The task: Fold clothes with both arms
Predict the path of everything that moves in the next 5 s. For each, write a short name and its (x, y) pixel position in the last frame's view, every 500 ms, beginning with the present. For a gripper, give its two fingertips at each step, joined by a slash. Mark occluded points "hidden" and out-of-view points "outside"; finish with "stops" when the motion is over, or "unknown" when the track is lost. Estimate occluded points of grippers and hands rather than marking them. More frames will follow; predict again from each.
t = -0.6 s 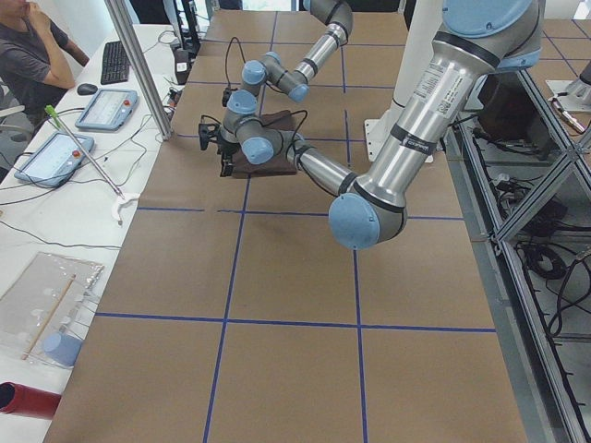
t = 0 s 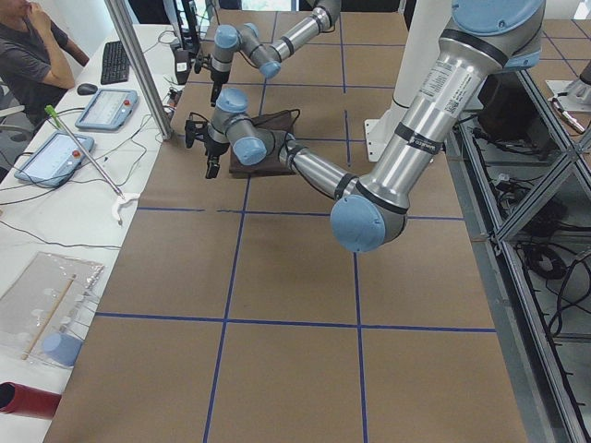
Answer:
robot's left gripper: (207, 179)/(207, 158) (161, 216)/(175, 195) (161, 250)/(185, 226) (202, 289)/(224, 262) (244, 325)/(257, 293) (251, 336)/(263, 303) (246, 331)/(258, 298) (246, 326)/(254, 293) (246, 323)/(251, 290) stops
robot's right gripper: (214, 105)/(218, 92) (221, 41)/(221, 30) outside (273, 9)/(270, 1) (291, 16)/(290, 10) stops

